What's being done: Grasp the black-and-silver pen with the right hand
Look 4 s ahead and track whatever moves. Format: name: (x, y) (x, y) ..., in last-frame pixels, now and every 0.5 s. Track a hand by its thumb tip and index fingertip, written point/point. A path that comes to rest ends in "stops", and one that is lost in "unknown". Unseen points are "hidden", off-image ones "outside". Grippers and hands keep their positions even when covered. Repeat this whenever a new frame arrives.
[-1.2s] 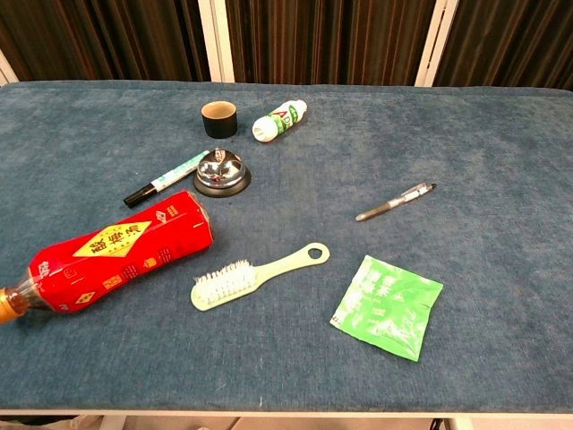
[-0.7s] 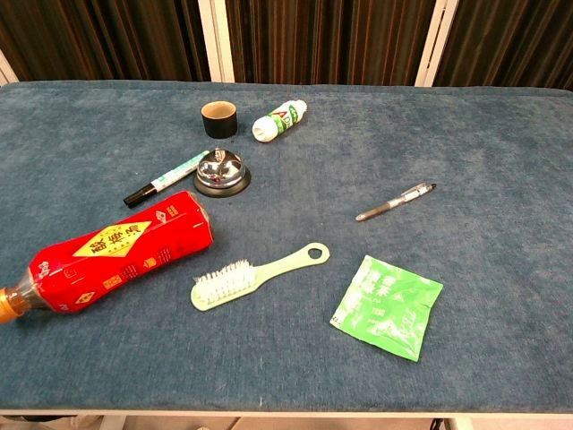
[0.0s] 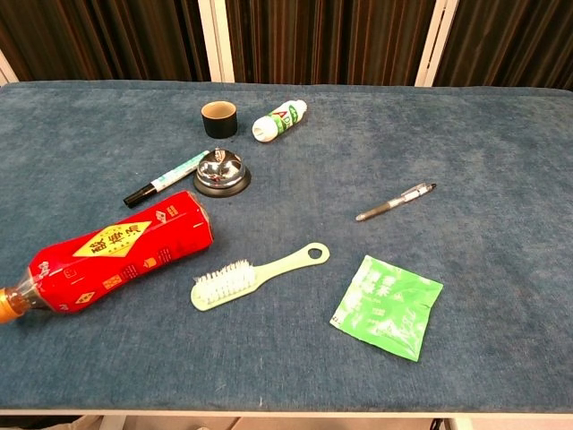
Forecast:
black-and-silver pen: (397, 202) (397, 202) (397, 202) (397, 202) (397, 202) (395, 201) (392, 194) (380, 139) (360, 21)
right robot hand: outside (469, 177)/(443, 149) (426, 193)/(412, 174) (417, 202)/(408, 186) (410, 205)/(403, 193) (405, 204)/(400, 193) (401, 198)/(397, 187) (391, 143)/(388, 132) (374, 29)/(372, 17)

